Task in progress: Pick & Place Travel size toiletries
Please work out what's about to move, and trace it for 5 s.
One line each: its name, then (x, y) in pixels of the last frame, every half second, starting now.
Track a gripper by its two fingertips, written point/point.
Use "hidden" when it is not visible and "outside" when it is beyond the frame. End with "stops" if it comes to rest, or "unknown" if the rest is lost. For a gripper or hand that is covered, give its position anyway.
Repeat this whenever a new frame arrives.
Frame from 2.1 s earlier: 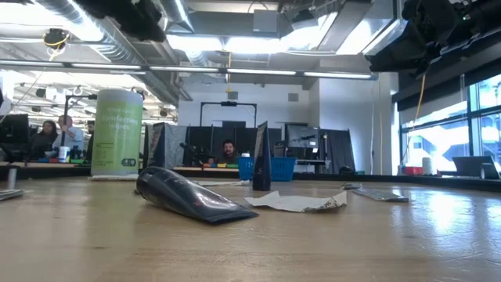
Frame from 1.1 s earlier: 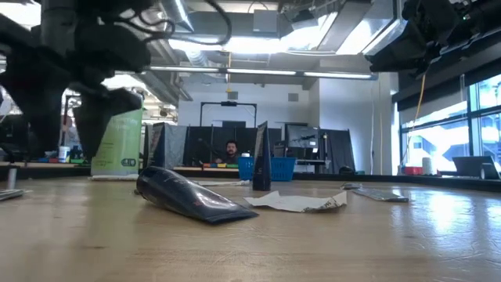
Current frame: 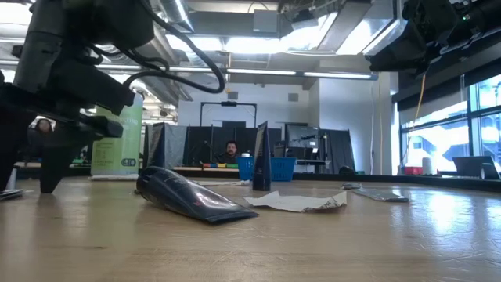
plastic-wrapped black comb: (5, 194) (5, 195) (6, 204) (18, 195) (30, 186) (28, 185) (27, 186) (28, 186) (30, 186) stops
robot's left gripper: (28, 201)/outside outside outside (7, 172)/(7, 172) outside outside outside outside outside (2, 150)/(2, 150) (3, 150)/(3, 150)
robot's right gripper: (370, 62)/(369, 69) (370, 61)/(369, 69) (370, 61)/(369, 70) (370, 62)/(369, 69) (370, 62)/(369, 69) (370, 61)/(369, 69) (370, 61)/(369, 70) (357, 30)/(352, 44) (328, 34)/(321, 51) (267, 27)/(264, 39) (210, 63)/(211, 71)

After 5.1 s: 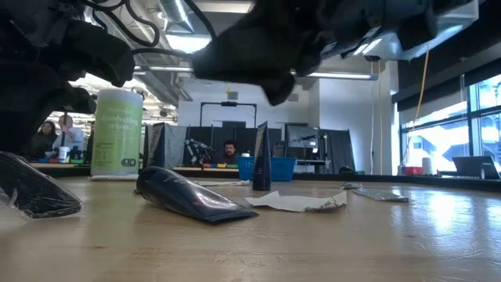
dark navy toiletry tube: (189, 196) (189, 196) (189, 196) (187, 196) (186, 197) (187, 200) (189, 202) (189, 202) (188, 203) (193, 205) (212, 203)
plastic-wrapped black comb: (33, 186) (33, 186) (33, 186) (39, 188) (45, 189) (34, 191) (26, 193) (29, 198) (36, 212) (49, 241) (50, 244)
robot's left gripper: (4, 150)/(4, 150) (9, 151)/(9, 151) (9, 151)/(9, 151) (10, 151)/(10, 151) (29, 148)/(29, 148) (51, 156)/(51, 156) (73, 154)/(73, 154) (87, 146)/(87, 146) (107, 144)/(107, 144) (107, 143)/(107, 143) (88, 140)/(88, 140)
robot's right gripper: (191, 68)/(192, 74) (107, 107)/(113, 116) (42, 135)/(74, 159) (60, 170)/(95, 185) (65, 212)/(96, 219) (55, 223)/(86, 233) (76, 234)/(91, 238) (69, 230)/(90, 239) (61, 219)/(83, 229) (75, 229)/(76, 229) (113, 178)/(114, 180)

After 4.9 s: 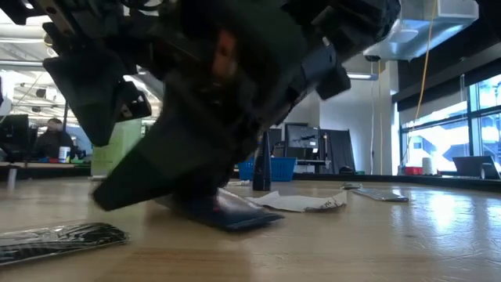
dark navy toiletry tube: (211, 203) (213, 201) (213, 201) (213, 201) (213, 201) (199, 198) (194, 197) (187, 194) (179, 192) (171, 189) (171, 189)
plastic-wrapped black comb: (50, 244) (50, 244) (50, 244) (49, 244) (80, 250) (119, 255) (120, 255) (143, 241) (171, 224) (199, 206) (199, 206)
robot's left gripper: (97, 141)/(97, 141) (3, 111)/(3, 111) outside (27, 57)/(27, 56) (39, 59)/(39, 59) (14, 34)/(13, 34) (65, 46)/(65, 46) (101, 59)/(101, 59) (94, 56)/(94, 56) (91, 58)/(91, 58) (52, 145)/(52, 145)
robot's right gripper: (99, 200)/(101, 201) (163, 157)/(163, 157) (105, 130)/(105, 130) (91, 213)/(91, 213) (185, 265)/(185, 264) (241, 219)/(241, 219) (150, 137)/(150, 137) (172, 244)/(172, 244) (234, 234)/(234, 234) (228, 188)/(228, 188) (220, 163)/(220, 163)

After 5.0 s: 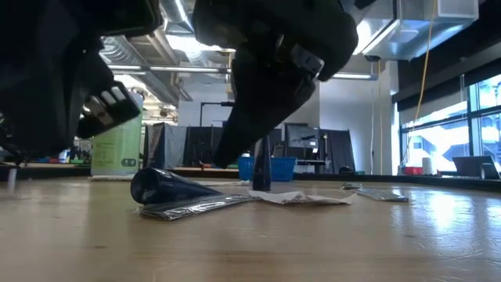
plastic-wrapped black comb: (199, 206) (199, 206) (199, 206) (184, 209) (182, 210) (189, 209) (189, 209) (187, 209) (179, 210) (195, 207) (195, 207)
robot's left gripper: (52, 145)/(52, 145) (67, 188)/(67, 188) (89, 193)/(58, 186) (87, 196)/(53, 189) (79, 205)/(43, 201) (77, 205)/(42, 201) (77, 205)/(42, 201) stops
robot's right gripper: (220, 163)/(220, 163) (217, 166)/(217, 166) (230, 188)/(230, 188) (232, 198)/(232, 198) (227, 189)/(227, 189) (232, 186)/(232, 186) (225, 189)/(225, 189) (223, 197)/(223, 197) (224, 201)/(224, 201) (241, 188)/(241, 188) (252, 189)/(252, 189)

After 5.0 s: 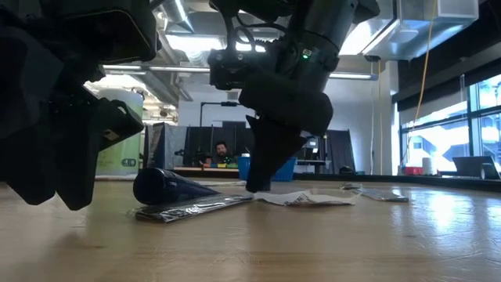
plastic-wrapped black comb: (195, 207) (195, 207) (190, 209) (184, 210) (186, 211) (204, 212) (204, 212) (196, 212) (189, 212) (178, 214) (171, 216)
robot's left gripper: (77, 203)/(41, 197) (77, 203)/(41, 197) (74, 203)/(36, 197) (99, 191)/(73, 181) (132, 178)/(131, 160) (143, 241)/(149, 224) (131, 248)/(134, 231) (92, 265)/(99, 249) (67, 274)/(75, 260) (103, 263)/(111, 251) (122, 255)/(129, 241)
robot's right gripper: (252, 189)/(252, 189) (256, 190)/(256, 190) (251, 205)/(251, 205) (253, 210)/(253, 210) (253, 211)/(253, 211) (252, 210)/(252, 210) (251, 210)/(251, 210) (248, 209)/(248, 209) (243, 209)/(243, 209) (233, 207)/(233, 207) (222, 204)/(222, 204)

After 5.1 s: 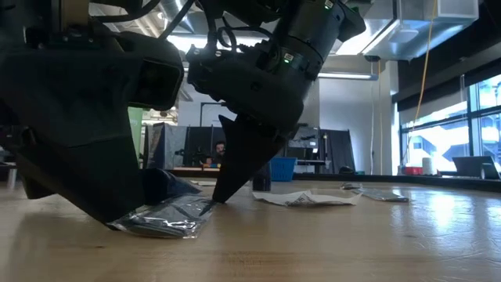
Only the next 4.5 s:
plastic-wrapped black comb: (170, 216) (179, 215) (187, 212) (195, 208) (200, 213) (200, 215) (200, 215) (197, 215) (202, 220) (224, 231)
robot's left gripper: (124, 254)/(130, 242) (139, 245)/(139, 244) (151, 212)/(151, 212) (144, 210)/(144, 210) (149, 167)/(149, 167) (144, 175)/(145, 168) (117, 202)/(120, 183) (114, 214)/(118, 199) (121, 233)/(124, 220) (132, 228)/(136, 212)
robot's right gripper: (221, 204)/(221, 204) (221, 204)/(221, 204) (252, 191)/(253, 188) (268, 195)/(267, 190) (272, 193)/(270, 189) (253, 183)/(252, 179) (260, 197)/(260, 197) (240, 196)/(240, 196) (256, 206)/(256, 206) (269, 176)/(269, 176)

